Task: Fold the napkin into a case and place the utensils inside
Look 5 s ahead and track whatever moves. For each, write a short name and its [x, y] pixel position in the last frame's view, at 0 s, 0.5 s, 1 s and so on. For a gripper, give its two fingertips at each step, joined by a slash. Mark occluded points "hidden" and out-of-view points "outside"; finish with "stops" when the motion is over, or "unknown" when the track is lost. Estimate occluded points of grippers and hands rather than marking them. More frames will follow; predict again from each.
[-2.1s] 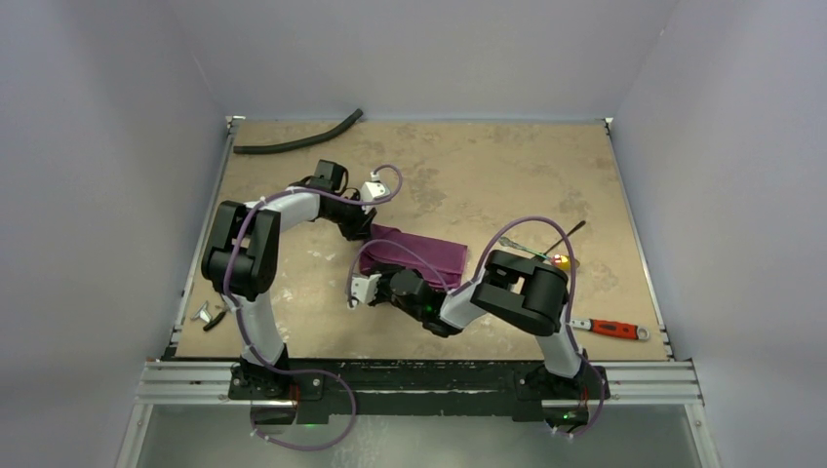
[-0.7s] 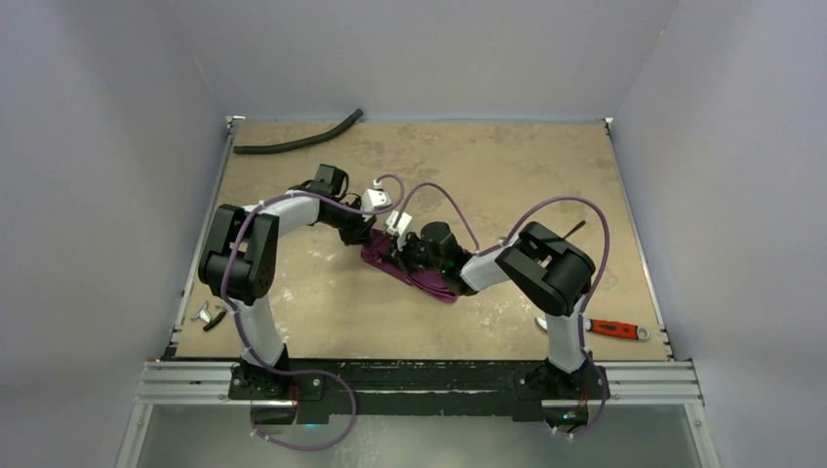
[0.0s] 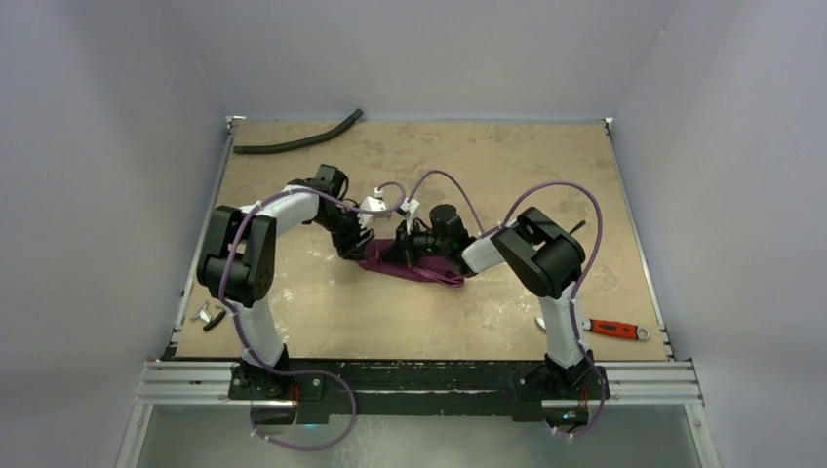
robot's left gripper: [360, 245]/[364, 260] [359, 252]/[359, 267] [374, 252]/[374, 269] [376, 239]/[377, 264] [381, 238]/[378, 268] [381, 233]/[381, 264] [380, 243]/[381, 257] stops

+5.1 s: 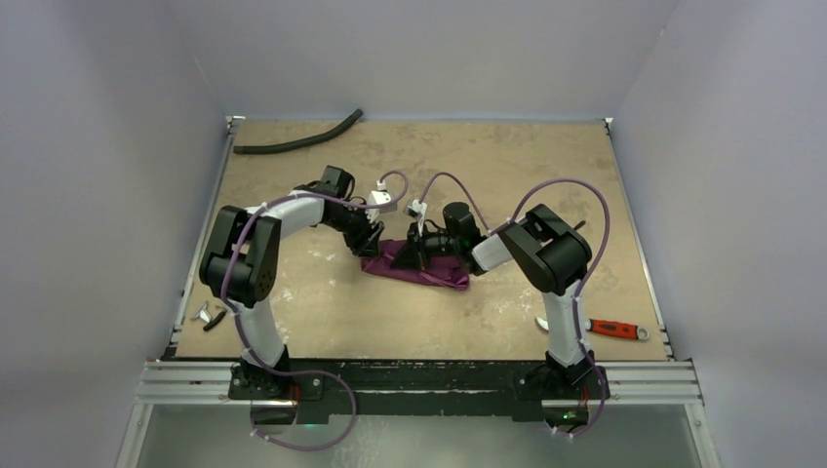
robot's right gripper: [389, 264]/[390, 263] [387, 266]/[387, 264] [383, 263]/[384, 259] [381, 262]/[383, 258] [381, 257]/[381, 257] [381, 260]/[381, 260] [380, 261]/[380, 261] [378, 261]/[378, 261] [378, 261]/[378, 261] [376, 259]/[376, 259] [373, 256]/[373, 256]

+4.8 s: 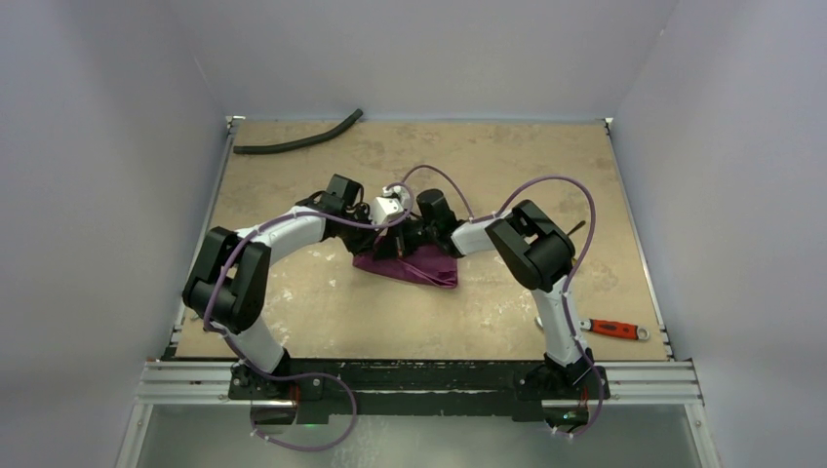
purple cloth napkin: [408, 260] [405, 255] [404, 255] [407, 254] [409, 253] [405, 251] [398, 248] [392, 245] [383, 247] [375, 248] [371, 248]
robot's left gripper: [372, 248]/[373, 249] [370, 248]/[371, 249] [371, 255]/[371, 256] [371, 254]/[371, 255] [373, 250]/[373, 252] [363, 247]/[363, 248] [354, 246]/[354, 247] [354, 246]/[354, 247] [348, 248]/[349, 250] [348, 247]/[350, 253] [363, 221]/[366, 227]
robot's right gripper: [375, 258]/[375, 258] [370, 255]/[370, 255] [369, 254]/[369, 254] [376, 253]/[382, 251] [405, 252]/[415, 245] [421, 258]/[431, 241] [420, 274]/[424, 250] [420, 273]/[422, 253] [414, 262]/[414, 262] [411, 264]/[411, 264] [408, 266]/[408, 266]

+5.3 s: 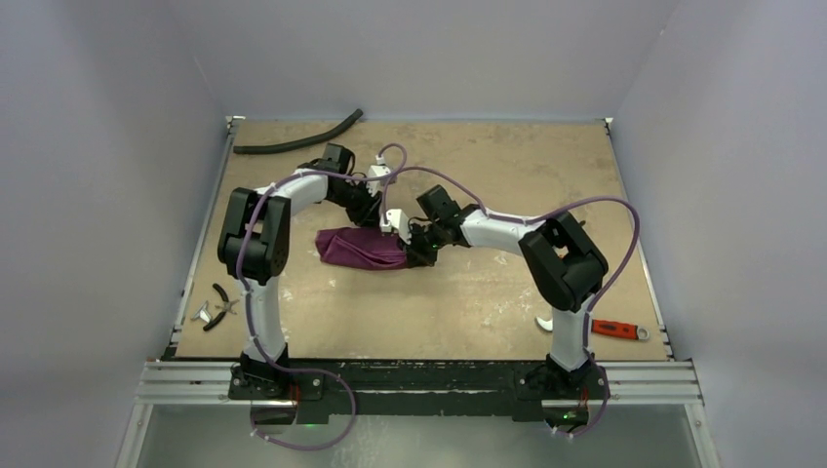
purple cloth napkin: [368, 248] [367, 244] [367, 244] [365, 241] [364, 240] [368, 247] [374, 264] [369, 271] stops
robot's left gripper: [379, 222]/[381, 226] [380, 227]/[382, 230] [384, 230]/[385, 232] [384, 232]/[385, 234] [384, 235]/[385, 236] [383, 237]/[384, 238] [383, 259]/[383, 260] [382, 261]/[383, 262] [380, 257]/[380, 259] [384, 256]/[384, 257] [377, 256]/[378, 257]
robot's right gripper: [408, 265]/[408, 265] [403, 256]/[403, 256] [404, 252]/[404, 252] [396, 249]/[396, 249] [393, 252]/[393, 252] [399, 257]/[399, 257] [415, 253]/[415, 253] [403, 265]/[403, 265] [407, 267]/[407, 267] [406, 269]/[406, 269] [399, 268]/[399, 268]

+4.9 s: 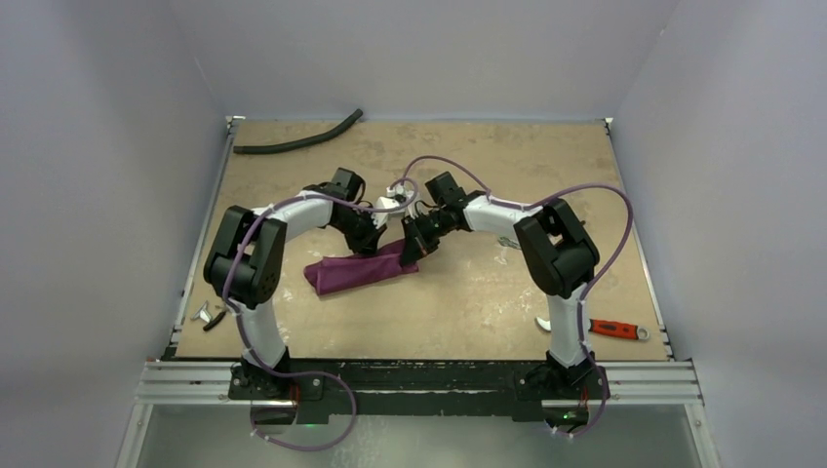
purple cloth napkin: [363, 270] [363, 273] [364, 271] [364, 270] [371, 264] [371, 267] [372, 268] [372, 267] [373, 263] [377, 262] [381, 261]
robot's left gripper: [377, 255]/[378, 256] [385, 263]/[385, 264] [385, 264]/[385, 265] [384, 256]/[385, 258] [386, 228]/[387, 232] [371, 272]/[371, 274] [361, 259]/[361, 260] stops
robot's right gripper: [400, 265]/[400, 265] [399, 279]/[399, 279] [397, 276]/[397, 276] [402, 279]/[402, 279] [403, 281]/[403, 281] [404, 282]/[404, 282] [404, 283]/[404, 283] [400, 276]/[409, 274] [382, 261]/[400, 251] [387, 256]/[387, 256] [406, 248]/[406, 248]

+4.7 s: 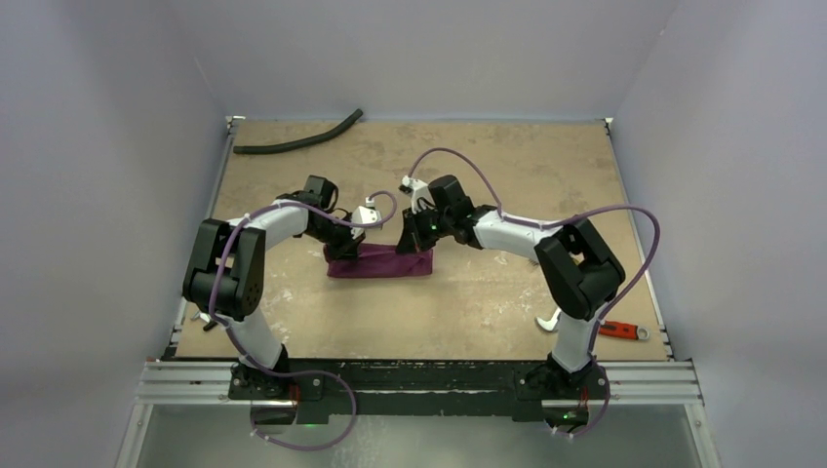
robot's left gripper: [358, 258]/[358, 259] [358, 258]/[358, 259] [358, 258]/[358, 260] [358, 258]/[358, 260] [357, 258]/[358, 260] [357, 258]/[358, 259] [355, 259]/[356, 260] [340, 236]/[342, 238] [336, 249]/[339, 252] [336, 252]/[338, 255] [340, 242]/[343, 245]
robot's right gripper: [398, 250]/[398, 250] [404, 255]/[407, 253] [414, 218]/[418, 215] [410, 259]/[410, 259] [413, 262]/[413, 262] [367, 272]/[367, 272] [352, 263]/[352, 263] [349, 262]/[349, 262] [348, 263]/[348, 263] [341, 261]/[341, 261] [341, 266]/[341, 266]

